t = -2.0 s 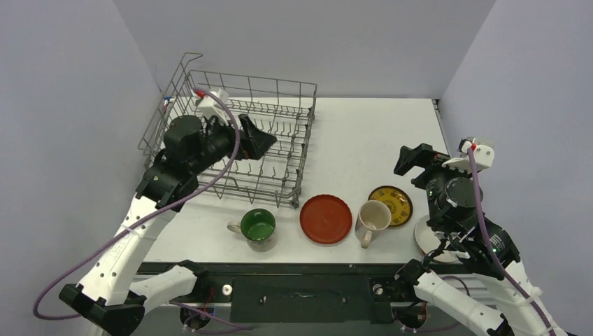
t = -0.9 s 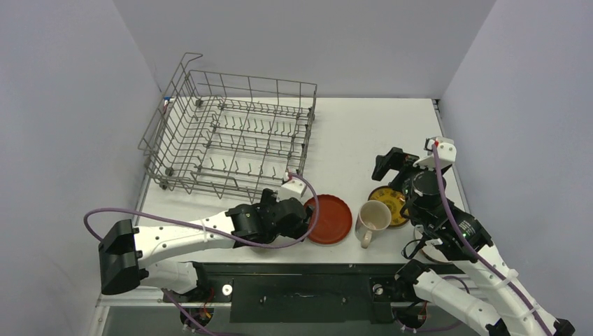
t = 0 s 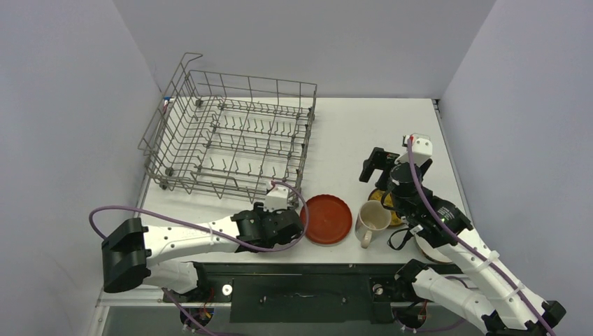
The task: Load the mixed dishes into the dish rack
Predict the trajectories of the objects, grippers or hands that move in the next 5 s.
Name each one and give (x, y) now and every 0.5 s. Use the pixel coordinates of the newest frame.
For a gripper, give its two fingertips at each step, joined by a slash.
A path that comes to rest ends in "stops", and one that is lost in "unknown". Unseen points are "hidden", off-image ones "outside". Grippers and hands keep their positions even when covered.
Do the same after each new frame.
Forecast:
floral mug with green interior: (258, 229) (259, 230) (277, 229) (315, 194) (313, 170) (311, 147) (314, 150) (314, 149) (311, 145) (314, 137) (312, 118)
robot's left gripper: (266, 225)/(284, 228) (272, 229)/(276, 230) (295, 234)/(297, 235) (321, 175)/(322, 175) (309, 121)/(307, 119) (302, 127)/(299, 126) (307, 132)/(304, 130) (305, 131)/(302, 129) (309, 140)/(293, 124) (272, 148)/(262, 131) (221, 136)/(238, 129)
robot's right gripper: (365, 162)/(399, 168) (365, 162)/(398, 168) (366, 164)/(400, 169) (366, 169)/(399, 169) (325, 190)/(347, 174) (313, 174)/(328, 154) (309, 170)/(320, 153) (309, 164)/(312, 159) (304, 168)/(307, 163) (313, 157)/(317, 154) (308, 144)/(312, 142)

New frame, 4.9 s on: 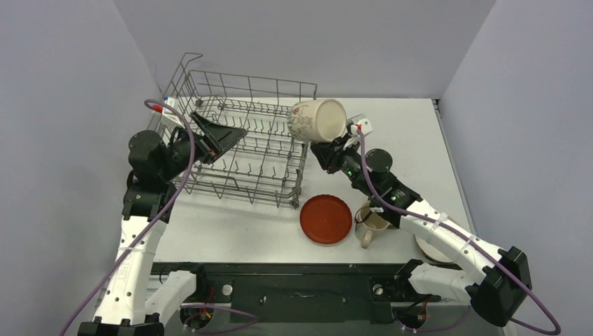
floral mug with green interior: (317, 123) (299, 104) (286, 82) (258, 125) (256, 144) (257, 148) (260, 155) (263, 159) (264, 160) (266, 163) (267, 165)
robot's left gripper: (235, 140)/(245, 130) (197, 124)/(224, 118) (194, 138)/(227, 135) (179, 148)/(213, 141) (173, 149)/(207, 140) (176, 150)/(210, 142) (177, 150)/(211, 142) (179, 150)/(213, 142) (180, 150)/(214, 143) (183, 150)/(216, 143) (187, 150)/(220, 144)
robot's right gripper: (312, 146)/(316, 144) (298, 131)/(302, 131) (280, 107)/(285, 108) (265, 141)/(270, 139) (269, 165)/(273, 162) (277, 171)/(280, 168) (280, 174)/(283, 171) (278, 176)/(281, 173) (281, 179)/(284, 176) (273, 177)/(281, 168) (283, 167)/(294, 159)

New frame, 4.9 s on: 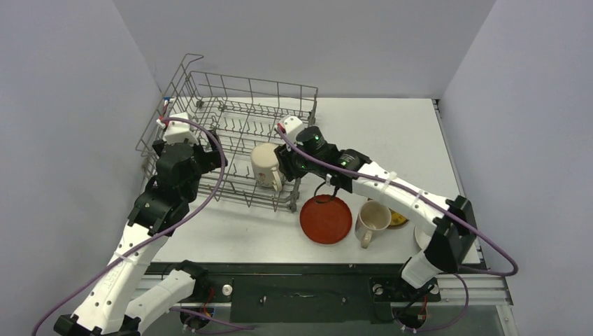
red plate: (325, 219) (325, 219) (325, 219) (325, 219) (322, 217) (319, 213) (335, 188) (351, 154) (327, 142) (305, 140) (295, 140)
robot's left gripper: (186, 150)/(219, 144) (190, 150)/(223, 145) (194, 150)/(227, 146) (196, 150)/(228, 146) (198, 150)/(230, 147) (199, 150)/(231, 147) (200, 150)/(232, 147) (224, 149)/(253, 150) (275, 141)/(293, 143) (276, 145)/(282, 146) (273, 141)/(274, 141)
robot's right gripper: (281, 169)/(291, 161) (330, 165)/(343, 163) (341, 186)/(353, 183) (337, 196)/(345, 193) (334, 203)/(339, 201) (337, 200)/(339, 199) (355, 182)/(357, 181) (379, 156)/(382, 157) (361, 146)/(364, 147) (334, 144)/(336, 145) (315, 146)/(326, 146)

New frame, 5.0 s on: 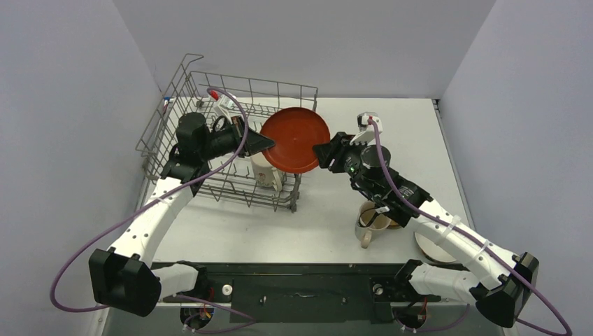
red plate: (295, 140) (298, 141) (297, 130) (299, 114) (299, 102) (296, 101) (293, 107) (295, 113) hidden hidden (297, 115)
robot's left gripper: (273, 141)/(274, 141) (278, 144)/(278, 143) (268, 144)/(279, 142) (212, 136)/(239, 132) (205, 148)/(234, 143) (201, 148)/(230, 142) (189, 151)/(219, 142) (190, 151)/(220, 142) (192, 151)/(221, 143) (194, 151)/(223, 143) (223, 150)/(247, 148)
robot's right gripper: (315, 146)/(326, 146) (307, 146)/(316, 147) (303, 147)/(307, 148) (316, 117)/(320, 119) (306, 108)/(311, 110) (296, 113)/(300, 114) (296, 110)/(300, 111) (289, 118)/(301, 119) (290, 113)/(308, 113) (313, 131)/(331, 130) (378, 156)/(396, 162)

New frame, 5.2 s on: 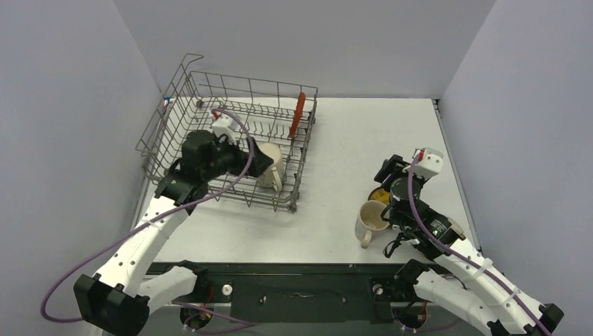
tall cream patterned mug: (372, 222) (372, 222) (372, 222) (371, 221) (366, 221) (341, 214) (301, 187) (262, 173) (261, 165) (275, 151) (274, 154)
robot's left gripper: (249, 155)/(272, 160) (317, 189)/(340, 202) (340, 192)/(361, 204) (353, 206)/(367, 217) (358, 208)/(361, 210) (332, 202)/(335, 204) (282, 172)/(285, 173) (244, 163)/(247, 164) (244, 156)/(247, 156) (261, 144)/(262, 143) (261, 147)/(262, 147)
robot's right gripper: (386, 161)/(404, 167) (404, 163)/(421, 172) (416, 168)/(433, 179) (431, 175)/(449, 188) (436, 179)/(454, 193) (419, 173)/(440, 186) (366, 159)/(392, 166) (315, 159)/(339, 160) (299, 162)/(317, 163) (296, 167)/(303, 168) (257, 181)/(259, 184)

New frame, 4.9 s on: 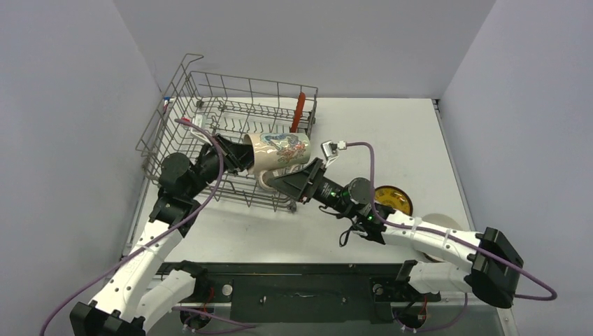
tall cream patterned mug: (277, 154) (267, 154) (258, 154) (259, 147) (261, 140) (248, 139) (236, 141) (231, 147) (228, 154) (229, 157) (229, 160)
robot's left gripper: (263, 146)/(264, 146) (253, 148)/(254, 148) (245, 148)/(246, 148) (230, 154)/(245, 152) (197, 161)/(226, 158) (174, 170)/(207, 167) (168, 181)/(202, 177) (159, 185)/(193, 178) (159, 185)/(193, 177) (160, 185)/(194, 177) (164, 183)/(197, 176)
robot's right gripper: (268, 180)/(270, 182) (252, 175)/(253, 179) (244, 177)/(244, 178) (244, 177)/(245, 178) (255, 164)/(258, 166) (247, 165)/(252, 163) (242, 164)/(248, 161) (240, 167)/(245, 163) (235, 163)/(240, 160) (236, 167)/(241, 164) (239, 173)/(244, 170)

